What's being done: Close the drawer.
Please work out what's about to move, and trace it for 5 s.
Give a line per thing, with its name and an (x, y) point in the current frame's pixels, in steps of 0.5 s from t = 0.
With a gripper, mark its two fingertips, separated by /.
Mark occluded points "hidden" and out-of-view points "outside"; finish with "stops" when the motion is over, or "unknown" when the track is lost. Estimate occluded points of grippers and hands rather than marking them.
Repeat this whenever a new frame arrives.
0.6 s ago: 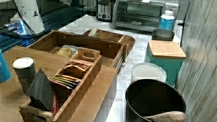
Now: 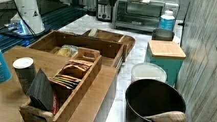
wooden drawer: (80, 53) (80, 53) (80, 53) (80, 53) (80, 53) (80, 53) (79, 53) (78, 55) (73, 60) (68, 66) hidden
robot gripper: (111, 4)/(113, 4) (111, 12)/(113, 12) (111, 19)/(114, 20) (112, 27)/(114, 27) (108, 33)/(110, 33) (103, 38)/(106, 38) (99, 42)/(101, 42) (94, 43)/(96, 44) (89, 48)/(91, 49) (84, 53)/(87, 54) (81, 55)/(83, 56)

